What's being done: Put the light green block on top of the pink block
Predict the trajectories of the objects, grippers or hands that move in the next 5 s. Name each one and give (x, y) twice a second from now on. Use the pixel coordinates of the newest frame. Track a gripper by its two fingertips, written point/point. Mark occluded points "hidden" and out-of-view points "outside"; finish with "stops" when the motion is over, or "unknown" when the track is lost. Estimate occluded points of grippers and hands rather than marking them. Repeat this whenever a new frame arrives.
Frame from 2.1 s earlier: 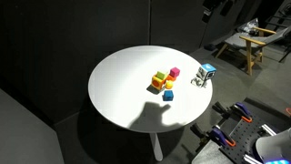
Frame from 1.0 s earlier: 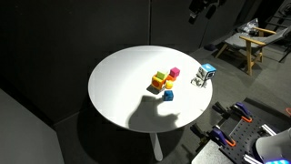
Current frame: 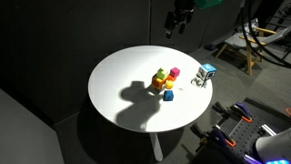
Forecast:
black robot gripper: (168, 38)/(181, 33) (167, 37)/(180, 33) (165, 45)/(176, 39) (162, 52)/(172, 47) (159, 59)/(169, 53) (157, 62)/(167, 57) (155, 66)/(165, 61) (156, 70)/(165, 65) (157, 72)/(166, 67) (159, 74)/(166, 70) (161, 71)/(166, 67)

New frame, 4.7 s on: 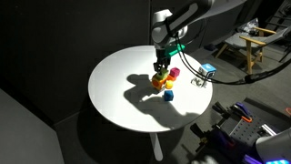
light green block: (162, 74) (163, 69) (167, 63) (172, 57) (172, 58) (172, 60) (174, 63) (176, 63) (176, 65) stops
black robot gripper: (160, 74)/(165, 71) (161, 70)/(166, 66) (165, 63)/(171, 60) (170, 57)/(175, 54) (170, 59)/(175, 55) (170, 61)/(175, 58) (172, 63)/(177, 60) (173, 64)/(178, 61) (173, 65)/(178, 62) (173, 66)/(178, 62) (171, 66)/(179, 62)

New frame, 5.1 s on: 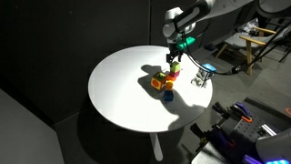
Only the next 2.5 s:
black robot gripper: (171, 67)/(179, 61) (170, 63)/(178, 58) (172, 61)/(181, 55) (175, 62)/(185, 56) (177, 63)/(188, 57) (179, 63)/(190, 58)

